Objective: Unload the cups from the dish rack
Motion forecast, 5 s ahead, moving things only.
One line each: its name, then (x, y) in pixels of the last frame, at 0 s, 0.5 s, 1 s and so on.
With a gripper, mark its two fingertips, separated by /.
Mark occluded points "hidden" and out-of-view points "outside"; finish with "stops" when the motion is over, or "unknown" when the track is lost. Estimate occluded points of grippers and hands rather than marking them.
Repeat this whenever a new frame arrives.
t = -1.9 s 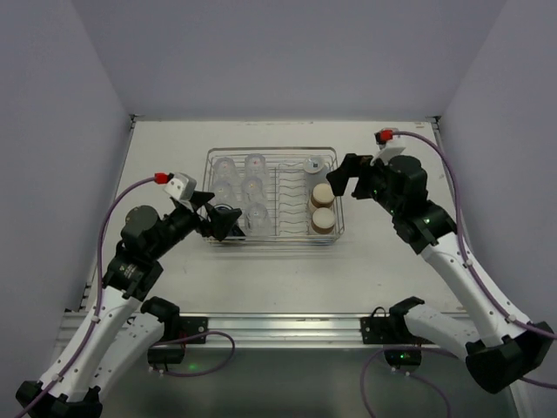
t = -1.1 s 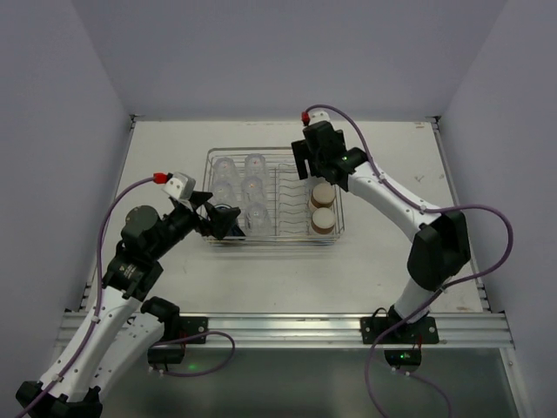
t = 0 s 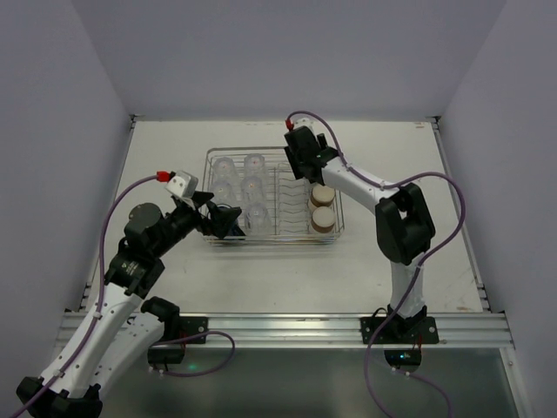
pale blue-grey mug: hidden hidden hidden (317, 156) (307, 156) (292, 160) (276, 162) (249, 143) (212, 117) (171, 148) (169, 173)
robot's left gripper: (215, 195)/(240, 209) (215, 195)/(240, 209) (215, 195)/(240, 209) (219, 196)/(244, 209) (239, 189)/(257, 197) (262, 182)/(273, 185) (275, 170)/(281, 172) (275, 166)/(277, 167) (211, 111)/(215, 110) (178, 153)/(181, 152) (180, 175)/(183, 175)
robot's right gripper: (305, 167)/(324, 161) (303, 162)/(326, 156) (303, 159)/(323, 155) (304, 150)/(325, 147) (305, 131)/(327, 132) (298, 136)/(313, 142) (287, 149)/(296, 157) (280, 153)/(289, 164) (287, 173)/(304, 177) (293, 180)/(317, 178) (296, 184)/(321, 182)

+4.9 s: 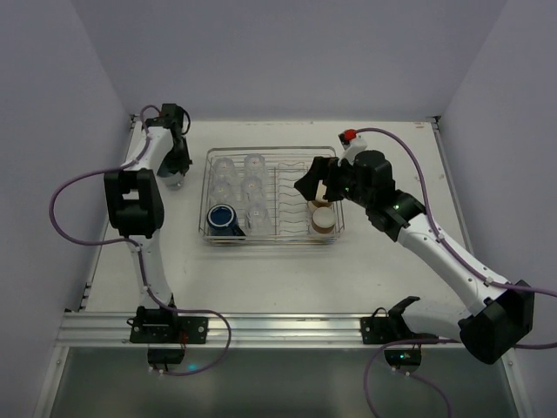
dark blue mug: (224, 221) (224, 221) (224, 221) (224, 221) (224, 221) (224, 221) (224, 221) (223, 215) (226, 199) (258, 188) (252, 184)
robot's left gripper: (181, 175)/(184, 174) (170, 177)/(185, 174) (158, 138)/(187, 131) (173, 174)/(202, 172) (137, 181)/(170, 178) (133, 188)/(166, 185) (133, 189)/(166, 185) (135, 188)/(168, 185) (160, 182)/(190, 182) (222, 190)/(234, 193) (244, 193)/(249, 197)
robot's right gripper: (296, 184)/(322, 181) (298, 185)/(324, 183) (282, 200)/(306, 191) (234, 214)/(260, 197) (205, 214)/(231, 198) (209, 221)/(235, 206) (209, 225)/(234, 211) (210, 218)/(235, 205) (213, 198)/(241, 188) (258, 181)/(277, 182) (255, 178)/(266, 181)

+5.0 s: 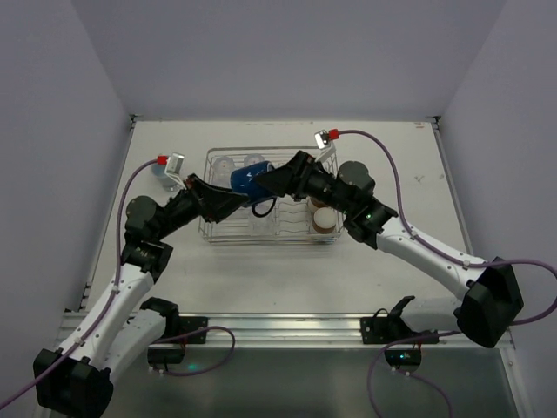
dark blue mug: (252, 184) (240, 190) (213, 161) (163, 181) (165, 206) (163, 209) stops
robot's left gripper: (243, 193)/(248, 197) (247, 196)/(248, 197) (226, 162)/(228, 162) (178, 172)/(181, 171) (178, 203)/(180, 203) (174, 207)/(176, 206) (174, 209)/(179, 207) (159, 194)/(184, 187) (211, 183)/(238, 186) (245, 209)/(273, 218) (249, 215)/(274, 223)
robot's right gripper: (256, 178)/(267, 180) (246, 180)/(252, 187) (262, 184)/(271, 187) (280, 191)/(299, 189) (286, 196)/(309, 191) (290, 198)/(315, 194) (299, 194)/(326, 191) (291, 200)/(318, 194) (301, 191)/(328, 186) (309, 187)/(336, 182) (307, 188)/(334, 183)

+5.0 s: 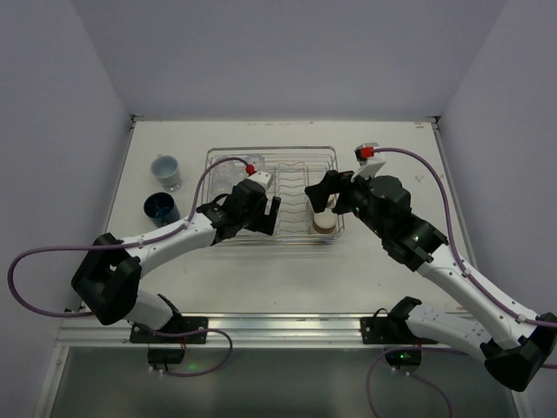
clear plastic tumbler: hidden hidden (266, 198) (278, 196) (284, 196) (295, 194) (334, 152) (372, 156) (369, 171) stops
robot's left gripper: (249, 215)/(274, 223) (251, 208)/(271, 214) (259, 186)/(275, 192) (271, 196)/(281, 204) (276, 194)/(285, 203) (270, 194)/(283, 209) (227, 187)/(256, 197) (210, 194)/(243, 205) (209, 198)/(240, 209) (206, 195)/(238, 204) (231, 175)/(262, 183)
robot's right gripper: (307, 188)/(334, 183) (302, 188)/(328, 183) (301, 191)/(316, 187) (299, 194)/(307, 192) (290, 200)/(293, 199) (293, 197)/(293, 197) (329, 146)/(330, 146) (364, 155)/(366, 155) (357, 169)/(358, 169) (349, 171)/(365, 172) (345, 150)/(368, 154)

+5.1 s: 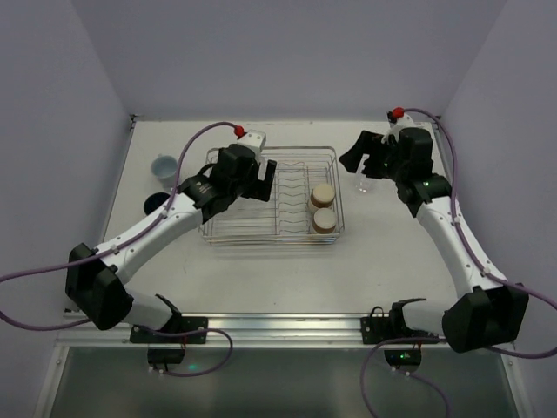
clear plastic tumbler: (252, 191) (252, 191) (252, 191) (256, 183) (261, 176) (281, 186) (289, 184) (320, 163) (363, 149) (375, 152) (372, 160)
robot's left gripper: (237, 177)/(268, 185) (239, 179)/(267, 186) (243, 185)/(267, 190) (245, 185)/(266, 189) (249, 168)/(269, 172) (270, 180)/(282, 184) (275, 181)/(283, 185) (233, 172)/(259, 181) (216, 200)/(245, 210) stops
robot's right gripper: (341, 158)/(363, 161) (338, 167)/(358, 169) (336, 168)/(356, 170) (331, 170)/(350, 171) (302, 190)/(312, 189) (289, 194)/(294, 191) (288, 192)/(288, 192) (324, 154)/(325, 154) (366, 140)/(367, 140) (362, 155)/(363, 155) (360, 157)/(361, 157)

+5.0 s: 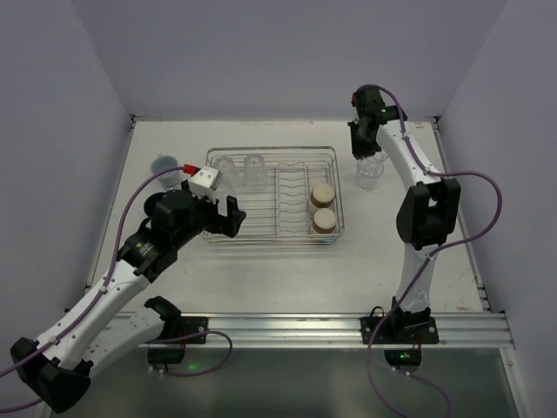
clear plastic tumbler: (224, 193) (224, 193) (224, 193) (224, 193) (224, 193) (224, 193) (227, 187) (254, 179) (275, 179) (308, 166) (367, 138)
robot's left gripper: (216, 203)/(244, 214) (216, 203)/(244, 213) (215, 205)/(245, 213) (212, 188)/(243, 191) (208, 184)/(238, 184) (213, 189)/(238, 190) (219, 184)/(241, 184) (251, 171)/(265, 174) (265, 176)/(273, 181) (266, 174)/(279, 181) (226, 176)/(253, 188)
robot's right gripper: (360, 157)/(361, 157) (360, 159)/(362, 159) (349, 156)/(364, 156) (325, 161)/(344, 160) (321, 167)/(340, 164) (320, 167)/(338, 164) (315, 172)/(332, 169) (290, 184)/(299, 180) (278, 185)/(280, 184) (280, 188)/(280, 187) (351, 131)/(352, 131)

